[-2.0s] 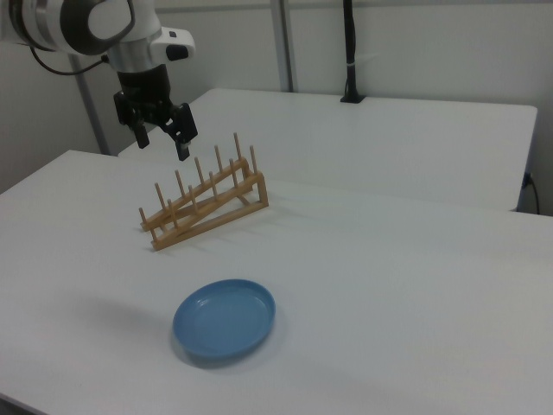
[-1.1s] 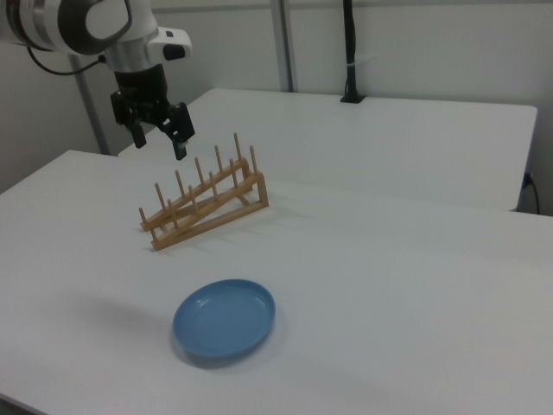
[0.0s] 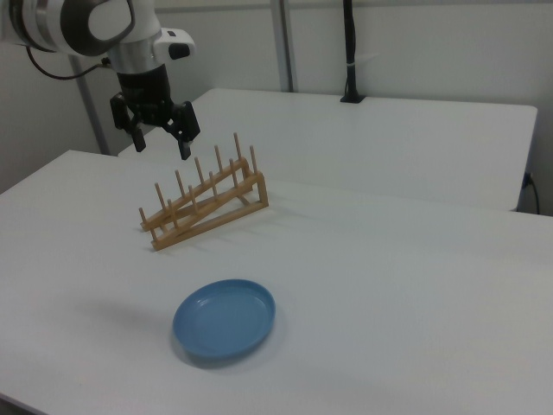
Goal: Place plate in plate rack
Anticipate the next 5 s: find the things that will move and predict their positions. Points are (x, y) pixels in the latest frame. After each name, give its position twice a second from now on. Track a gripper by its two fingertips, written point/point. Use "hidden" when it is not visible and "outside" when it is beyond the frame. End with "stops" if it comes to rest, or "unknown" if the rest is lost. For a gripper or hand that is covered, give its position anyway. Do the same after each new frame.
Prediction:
blue plate: (225, 319) (225, 319) (225, 319) (225, 319) (225, 319) (232, 308) (240, 270) (244, 220) (241, 183) (233, 154) (225, 131)
gripper: (186, 157)/(145, 150) (208, 183)/(163, 183) (261, 238)/(218, 236) (299, 286)/(256, 284) (299, 313)/(263, 310) (287, 315)/(279, 314) (286, 299)/(281, 299) (288, 228)/(286, 228) (286, 148)/(284, 149) (260, 105)/(258, 107) (223, 91)/(222, 93)

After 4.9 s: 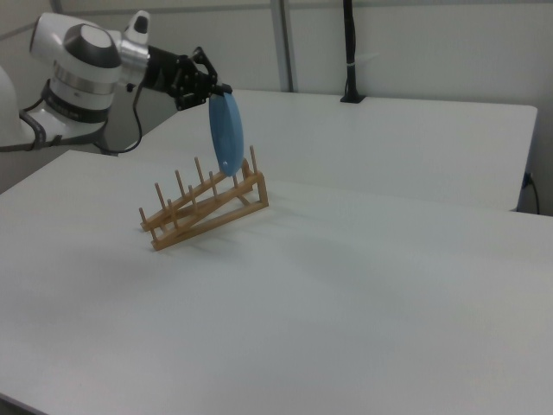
blue plate: (226, 133) (221, 125) (215, 116) (209, 114) (202, 124) (197, 133) (201, 142) (206, 141) (211, 138) (215, 134) (216, 141)
gripper: (231, 90)/(230, 92) (212, 95)/(212, 98) (209, 73)/(209, 76) (203, 79)/(202, 81) (193, 75)/(193, 77) (190, 98)/(189, 100) (194, 105)/(194, 108) (197, 104)/(197, 106) (198, 90)/(197, 92) (209, 93)/(208, 95) (210, 97)/(210, 100)

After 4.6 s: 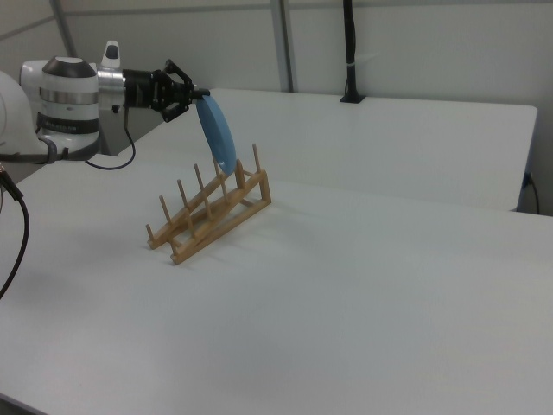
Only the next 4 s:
blue plate: (216, 134) (216, 142) (217, 150) (217, 157) stops
gripper: (209, 93)/(209, 95) (210, 98)/(210, 100) (212, 109)/(211, 112) (208, 98)/(203, 124) (197, 91)/(186, 120) (172, 101)/(151, 108) (143, 129)/(125, 117) (140, 145)/(126, 126) (176, 146)/(146, 131)

